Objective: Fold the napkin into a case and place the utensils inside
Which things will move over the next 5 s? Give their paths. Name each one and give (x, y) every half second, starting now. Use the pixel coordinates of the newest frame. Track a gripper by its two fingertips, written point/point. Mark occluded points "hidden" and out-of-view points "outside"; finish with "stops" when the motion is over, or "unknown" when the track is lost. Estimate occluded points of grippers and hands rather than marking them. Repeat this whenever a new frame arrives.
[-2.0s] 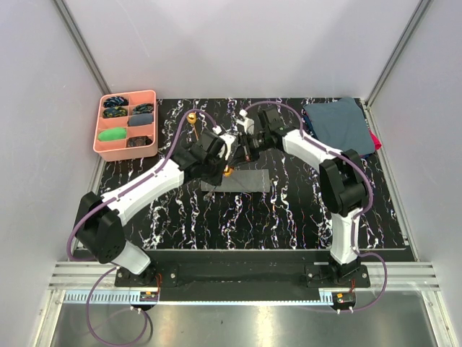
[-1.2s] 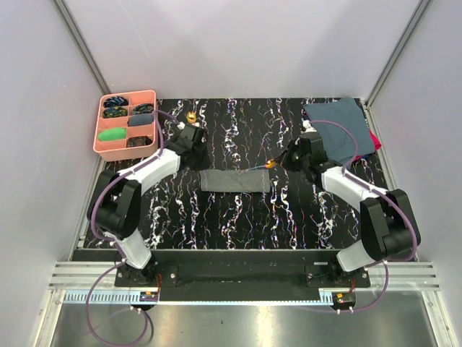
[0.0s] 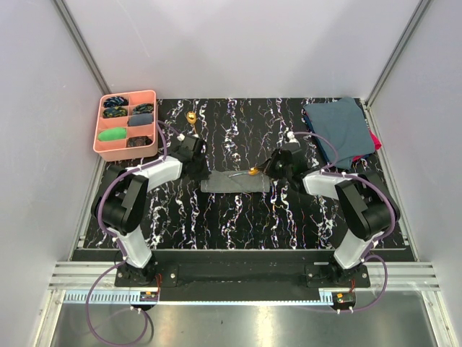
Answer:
long gold spoon: (196, 132) (196, 132) (196, 132) (196, 132) (194, 136) (188, 152) (201, 178) (201, 176) (201, 176) (201, 176) (196, 164)
robot's left gripper: (208, 177)/(208, 177) (205, 173)/(209, 172) (191, 125)/(205, 122) (189, 139)/(200, 136) (193, 136)/(194, 136) (186, 157)/(186, 157) (196, 171)/(196, 171) (193, 173)/(202, 174) (188, 171)/(197, 175) (192, 178)/(200, 182) (195, 177)/(195, 177)
robot's right gripper: (258, 168)/(258, 168) (248, 172)/(256, 177) (256, 159)/(275, 162) (266, 163)/(286, 164) (270, 164)/(291, 165) (249, 156)/(267, 158) (233, 150)/(245, 153) (239, 161)/(253, 164) stops

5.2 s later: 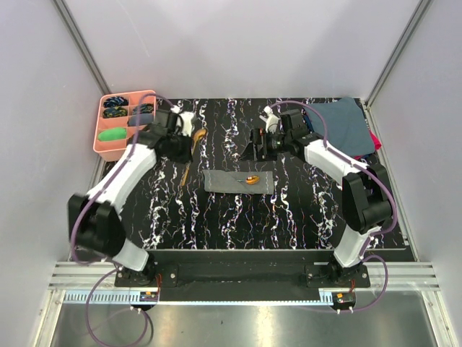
long gold spoon: (192, 155) (208, 178) (215, 191) (210, 192) (226, 175) (265, 172) (275, 175) (269, 180) (265, 185) (258, 189) (243, 186)
robot's left gripper: (193, 161)/(193, 161) (214, 191)/(214, 191) (217, 203)/(217, 203) (217, 204)/(218, 204) (192, 158)/(203, 153) (216, 172)/(217, 171) (217, 177)/(217, 177) (214, 182)/(214, 182) stops
robot's right gripper: (239, 160)/(252, 160) (235, 173)/(241, 154) (224, 180)/(224, 163) (225, 173)/(225, 173) (251, 168)/(251, 168) (299, 179)/(299, 179) (299, 180)/(299, 180) (293, 182)/(293, 182) (290, 188)/(290, 188) (282, 191)/(282, 191) (265, 185)/(265, 185)

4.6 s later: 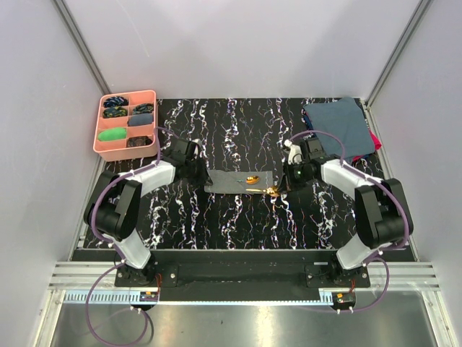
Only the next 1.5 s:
long gold spoon: (255, 190) (238, 185) stops
robot's left gripper: (212, 183)/(212, 183) (212, 183)/(212, 183) (210, 181)/(213, 180) (226, 186)/(236, 188)
robot's right gripper: (278, 192)/(278, 192) (261, 185)/(261, 185) (253, 186)/(261, 185) (266, 174)/(286, 171)

